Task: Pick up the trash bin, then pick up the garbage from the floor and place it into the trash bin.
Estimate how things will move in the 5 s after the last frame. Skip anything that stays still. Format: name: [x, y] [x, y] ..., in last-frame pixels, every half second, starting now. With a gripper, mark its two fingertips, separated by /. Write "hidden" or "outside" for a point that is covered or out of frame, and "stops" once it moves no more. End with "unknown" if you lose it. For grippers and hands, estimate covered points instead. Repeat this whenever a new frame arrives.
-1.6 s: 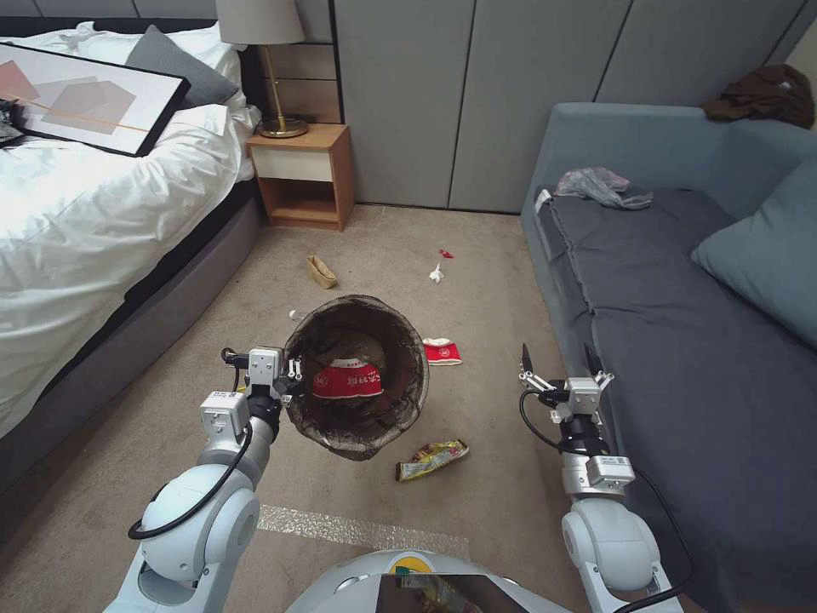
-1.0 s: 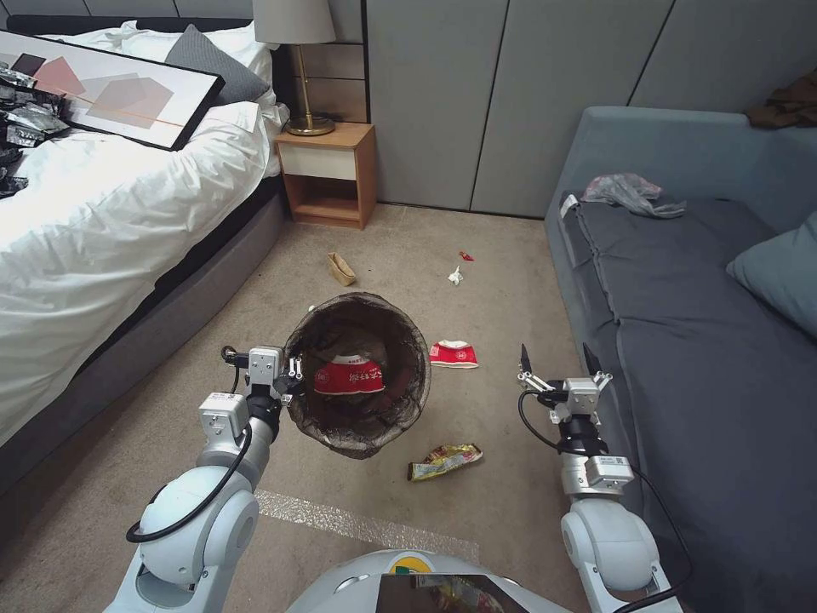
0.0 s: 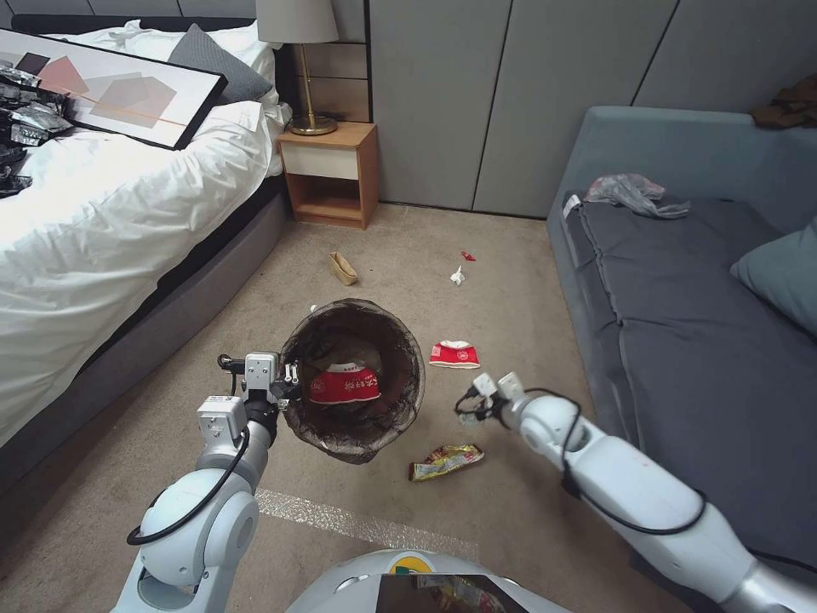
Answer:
long yellow snack wrapper: [446, 461] [446, 461] [446, 461] [439, 457] [440, 456] [441, 457] [442, 457] [443, 451] [446, 421] [460, 359] [444, 323]
robot's right gripper: [484, 394]/[454, 416] [477, 432]/[451, 459] [466, 437]/[444, 470] [460, 437]/[441, 470] [461, 438]/[443, 467] [461, 441]/[444, 469] [458, 445]/[447, 461] [452, 451]/[452, 451] [450, 415]/[450, 415] [499, 351]/[499, 351] [539, 289]/[539, 289]

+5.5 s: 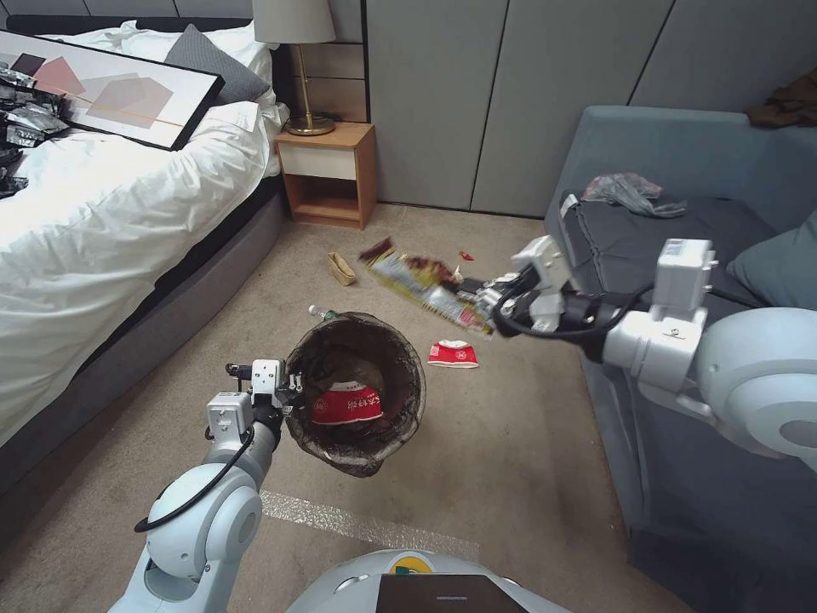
flattened red paper cup: [347, 404] [349, 401] [347, 396] [347, 394] [347, 394] [345, 392] [337, 394] [331, 400] stops
long yellow snack wrapper: [428, 287] [359, 344] [357, 374] [354, 390] [353, 407] [350, 417] [343, 420] [338, 425] stops
flattened red paper cup: [453, 354] [453, 354] [453, 354] [453, 354] [453, 354] [453, 354] [453, 354] [453, 354] [453, 354] [456, 367] [458, 381]
crumpled white tissue: [456, 276] [456, 276] [456, 276] [456, 276] hidden hidden [456, 276] [456, 276] [456, 276] [458, 284] [460, 292]
robot's left gripper: [302, 359]/[302, 359] [302, 355]/[302, 355] [300, 351]/[300, 351] [299, 349]/[299, 349] [300, 351]/[300, 351] [294, 348]/[295, 348] [289, 351]/[289, 351] stops
robot's right gripper: [452, 283]/[452, 283] [376, 335]/[376, 335] [375, 362]/[375, 362] [379, 362]/[366, 374] [397, 322]/[363, 349] [541, 199]/[487, 215] [743, 254]/[651, 253] [729, 328]/[638, 319] [687, 339]/[608, 331] [676, 327]/[600, 320] [667, 328]/[594, 321]

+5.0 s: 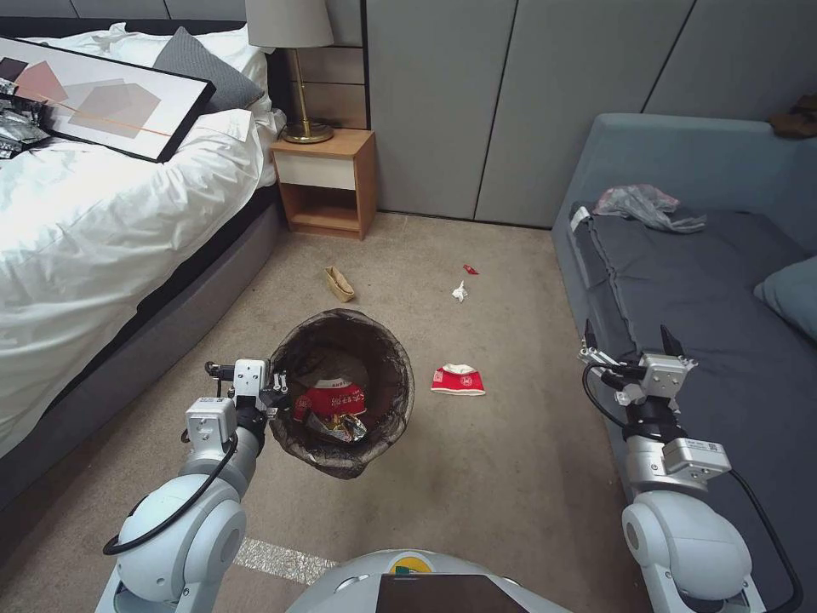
flattened red paper cup: [458, 381] [461, 397] [464, 418] [469, 447] [474, 471] stops
crumpled white tissue: [460, 292] [462, 302] [464, 314] [468, 330] [472, 344] stops
robot's right gripper: [667, 328]/[594, 321] [660, 329]/[588, 322] [658, 330]/[587, 323] [657, 330]/[586, 323] [657, 329]/[586, 323] [624, 322]/[560, 328] [511, 367]/[479, 390] [485, 409]/[460, 439] [464, 412]/[442, 448] [455, 433]/[435, 473] [467, 444]/[446, 482]

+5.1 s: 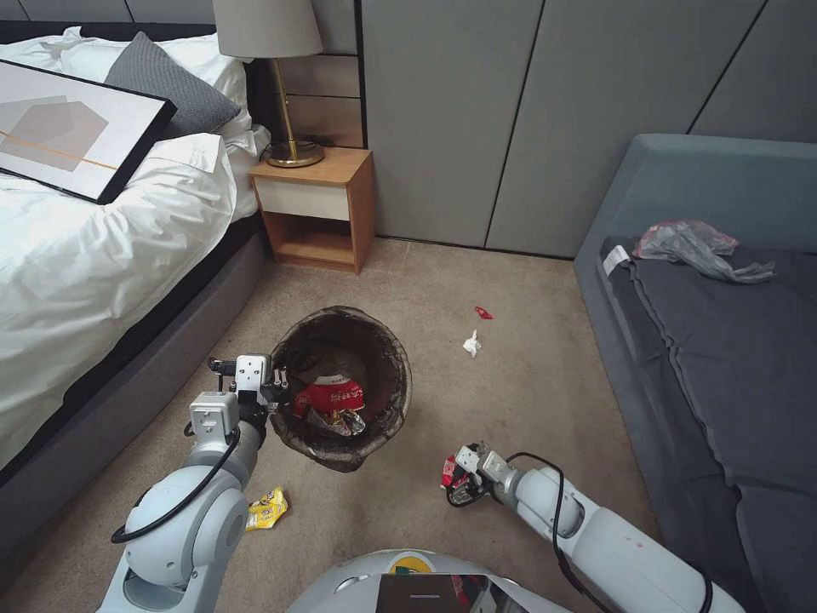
flattened red paper cup: [474, 471] [474, 471] [471, 471] [471, 464] [477, 444] [465, 409] [425, 365] [384, 320] [336, 333] [337, 354] [342, 367]
robot's right gripper: [467, 448]/[445, 485] [475, 460]/[453, 496] [481, 461]/[460, 494] [479, 455]/[462, 481] [474, 442]/[468, 449] [465, 411]/[465, 411] [465, 339]/[465, 339] [420, 275]/[420, 275] [328, 331]/[328, 331] [323, 342]/[323, 342] [346, 333]/[329, 350]

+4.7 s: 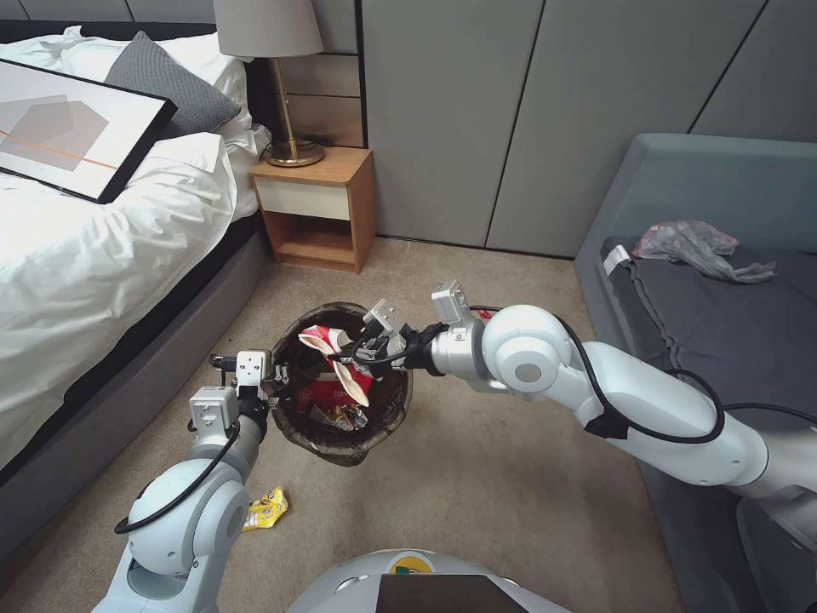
flattened red paper cup: [337, 363] [345, 369] [354, 375] [361, 381] [365, 387] stops
crumpled white tissue: hidden hidden hidden [472, 344] [472, 344] [473, 346] [476, 360] [482, 391] [490, 429] [495, 452] [495, 452]
robot's right gripper: [332, 346]/[328, 352] [353, 329]/[329, 352] [396, 250]/[356, 273] [638, 201]/[572, 207] [664, 346]/[595, 336] [644, 369]/[580, 355] [621, 352]/[561, 342] [618, 352]/[558, 342] [618, 352]/[558, 342] [614, 350]/[555, 341] [534, 373]/[493, 374]

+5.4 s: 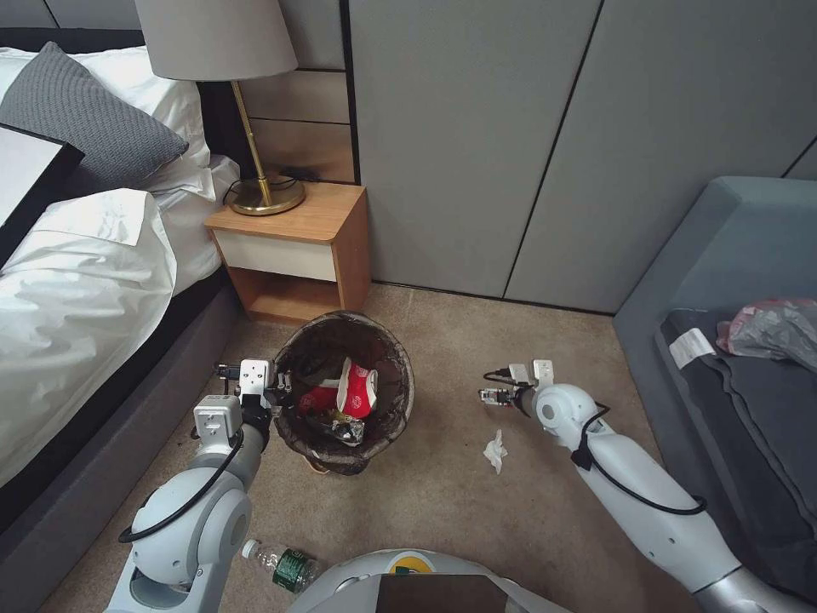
crumpled white tissue: [495, 452] [495, 452] [495, 452] [495, 452] [495, 452] [493, 455] [503, 428] [493, 343] [440, 288] [374, 327] [356, 370]
robot's right gripper: [517, 391]/[480, 390] [524, 412]/[487, 412] [517, 422]/[480, 421] [508, 448]/[470, 446] [507, 450]/[477, 448] [493, 450]/[484, 450] [497, 438]/[497, 438] [506, 363]/[506, 363] [431, 254]/[430, 254] [342, 325]/[342, 325] [342, 366]/[342, 366]

